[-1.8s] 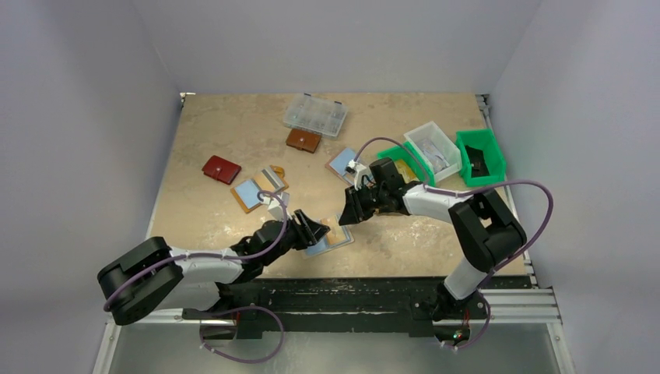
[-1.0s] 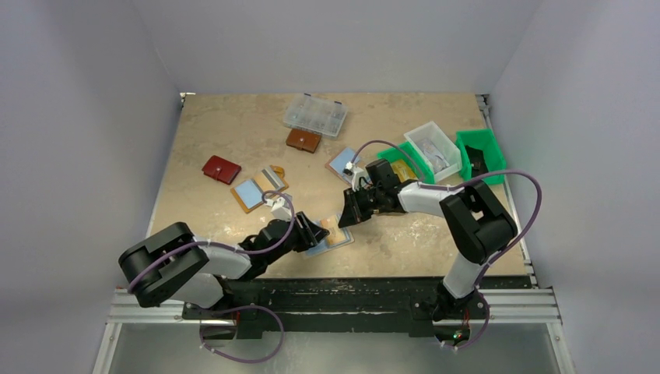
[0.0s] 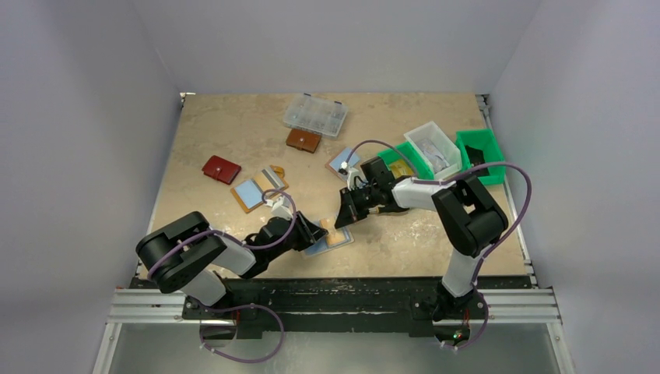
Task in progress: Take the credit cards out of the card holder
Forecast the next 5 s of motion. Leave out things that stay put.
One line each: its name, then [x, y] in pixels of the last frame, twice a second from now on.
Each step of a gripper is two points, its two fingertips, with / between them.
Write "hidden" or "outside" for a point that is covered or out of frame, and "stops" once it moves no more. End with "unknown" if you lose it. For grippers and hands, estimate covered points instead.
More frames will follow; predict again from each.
robot's left gripper: [322, 234]/[326, 232] [322, 234]/[326, 232] [322, 234]/[326, 232] [322, 234]/[326, 232] [320, 234]/[324, 232] [320, 234]/[324, 232] [322, 234]/[325, 232] [322, 235]/[325, 233] [321, 236]/[321, 235] [316, 236]/[316, 236] [312, 236]/[312, 236]

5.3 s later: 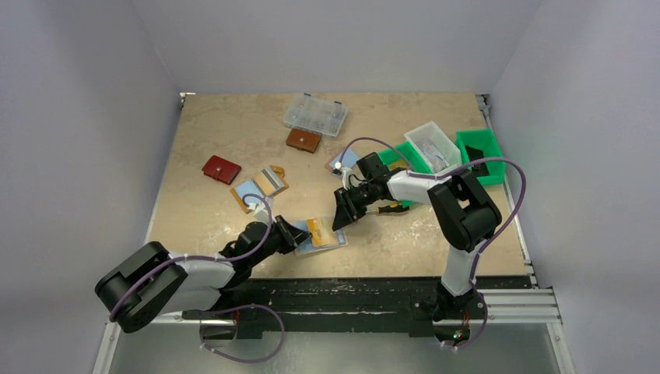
gold credit card: [319, 232] [318, 235] [323, 234] [322, 233] [322, 234] [323, 235] [324, 234] [322, 234] [315, 236] [306, 239] [309, 232]
robot's left gripper: [310, 234]/[310, 234] [307, 238]/[307, 238] [314, 236]/[314, 236] [314, 234]/[314, 234] [308, 237]/[308, 237] [312, 241]/[315, 239] [316, 239]/[318, 238] [315, 239]/[315, 239] [308, 242]/[308, 242] [300, 244]/[300, 244] [299, 238]/[299, 238]

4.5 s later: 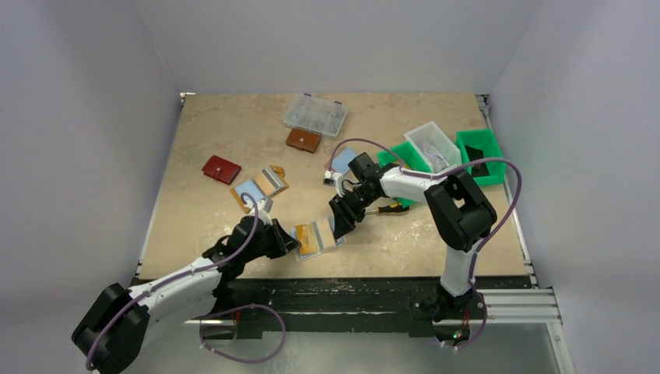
gold credit card: [305, 239] [310, 231] [316, 229] [321, 226] [325, 222] [329, 218] [350, 200] [397, 167] [414, 166] [411, 178] [409, 180]
robot's left gripper: [299, 244]/[299, 244] [300, 237]/[300, 237] [309, 231]/[309, 231] [311, 230]/[311, 230] [317, 226]/[317, 226] [321, 228]/[321, 228] [301, 221]/[312, 219] [289, 227]/[304, 223] stops
robot's right gripper: [335, 237]/[340, 231] [337, 238]/[339, 228] [337, 234]/[338, 223] [335, 228]/[338, 220] [333, 227]/[334, 223] [332, 224]/[332, 224] [343, 204]/[343, 204] [403, 165]/[403, 165] [415, 168]/[415, 168] [409, 181]/[411, 180] [409, 177]/[413, 175]

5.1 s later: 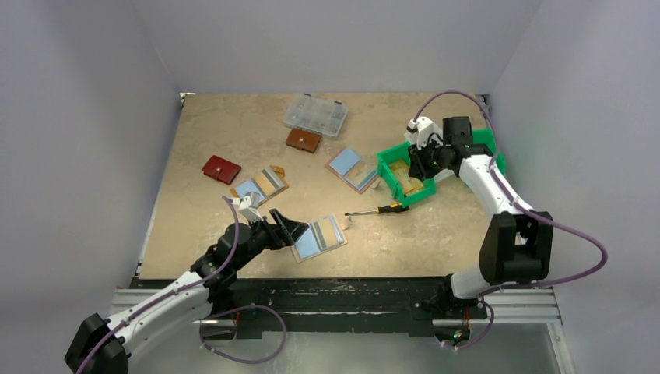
robot's left gripper: [291, 228]/[306, 225] [299, 236]/[314, 233] [308, 240]/[320, 237] [309, 241]/[318, 239] [311, 239]/[318, 237] [311, 238]/[318, 236] [313, 237]/[320, 235] [313, 236]/[323, 233] [313, 236]/[324, 233] [312, 238]/[324, 235] [314, 240]/[326, 238]
robot's right gripper: [408, 174]/[412, 171] [387, 182]/[391, 178] [346, 215]/[348, 211] [330, 229]/[333, 228] [329, 232]/[333, 231] [328, 233]/[334, 231] [326, 235]/[331, 233] [325, 237]/[330, 238] [322, 239]/[326, 240] stops

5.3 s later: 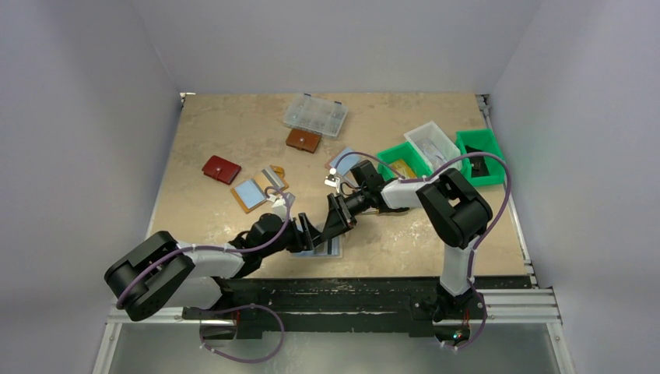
gold credit card: [320, 240] [319, 239] [318, 239] [316, 239] [314, 239] [312, 239] [309, 239] [306, 239] [304, 241] [304, 240] [306, 235]
robot's left gripper: [314, 240]/[327, 239] [316, 241]/[326, 239] [313, 241]/[323, 239] [314, 242]/[321, 241] [313, 244]/[322, 242] [311, 245]/[323, 244] [311, 244]/[317, 243] [305, 245]/[312, 244] [300, 243]/[305, 242] stops

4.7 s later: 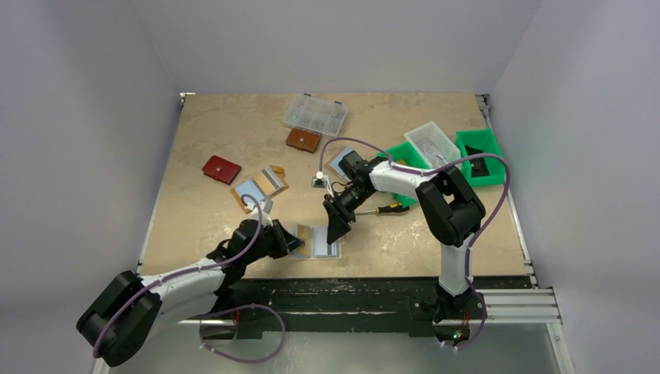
open card holder with blue sleeves: [316, 243] [316, 232] [315, 223] stops
gold credit card: [304, 240] [308, 230] [312, 222] [317, 222] stops
robot's left gripper: [302, 243]/[302, 243] [306, 233]/[307, 233] [311, 226]/[311, 226] stops
robot's right gripper: [327, 243]/[328, 237] [326, 242]/[325, 236] [325, 231]/[323, 228] [327, 226]/[326, 225] stops

